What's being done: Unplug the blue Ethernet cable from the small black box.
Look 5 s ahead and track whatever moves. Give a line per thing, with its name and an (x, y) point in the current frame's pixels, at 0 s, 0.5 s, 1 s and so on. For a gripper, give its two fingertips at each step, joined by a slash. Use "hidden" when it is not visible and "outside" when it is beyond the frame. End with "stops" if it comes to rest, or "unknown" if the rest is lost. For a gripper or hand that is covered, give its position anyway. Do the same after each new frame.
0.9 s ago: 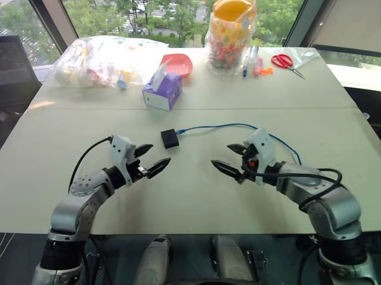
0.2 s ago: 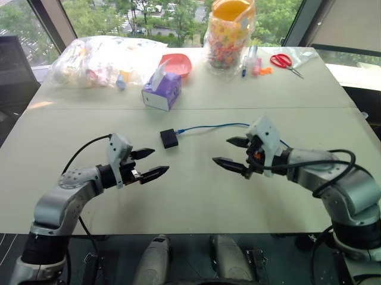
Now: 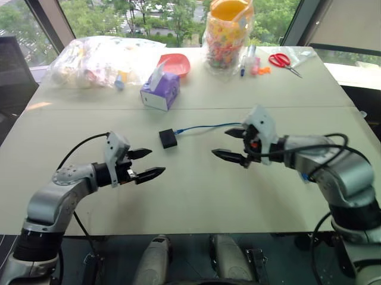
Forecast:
small black box: (169, 138) (167, 139) (161, 139) (154, 138) (173, 133) (170, 132) (169, 133) (166, 142) (166, 143) stops
blue Ethernet cable: (251, 126) (249, 126) (243, 125) (242, 129) (256, 131) (254, 131) (252, 131) (250, 137) (250, 138) stops
left gripper: (152, 151)/(166, 169) (142, 138)/(156, 154) (135, 140)/(152, 156) (133, 141)/(151, 156) (141, 129)/(158, 144) (161, 125)/(171, 139) (168, 129)/(173, 137) (166, 138)/(169, 146) (166, 139)/(169, 147) (167, 140)/(170, 148) (168, 141)/(170, 150)
right gripper: (224, 132)/(211, 151) (199, 122)/(192, 141) (182, 126)/(178, 142) (170, 133)/(170, 139) (188, 126)/(188, 129) (187, 122)/(187, 126) (186, 117)/(185, 134) (190, 117)/(185, 143) (190, 124)/(184, 147) (187, 129)/(183, 148) (185, 135)/(182, 150)

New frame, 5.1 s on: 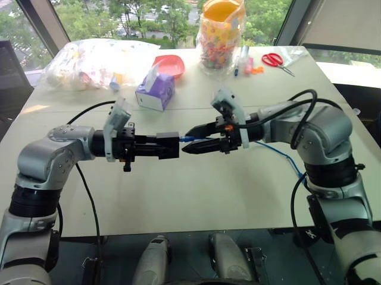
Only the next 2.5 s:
small black box: (168, 145) (167, 146) (164, 150) (161, 153) (178, 145) (183, 140)
blue Ethernet cable: (251, 141) (251, 142) (259, 141) (271, 134) (277, 133) (280, 132)
left gripper: (168, 141)/(170, 150) (167, 142)/(170, 150) (164, 146)/(166, 155) (161, 148)/(164, 157) (177, 142)/(181, 147) (183, 138)/(187, 142)
right gripper: (185, 135)/(182, 150) (184, 139)/(182, 144) (196, 140)/(194, 145) (213, 136)/(211, 139) (231, 139)/(219, 150) (238, 141)/(220, 155)

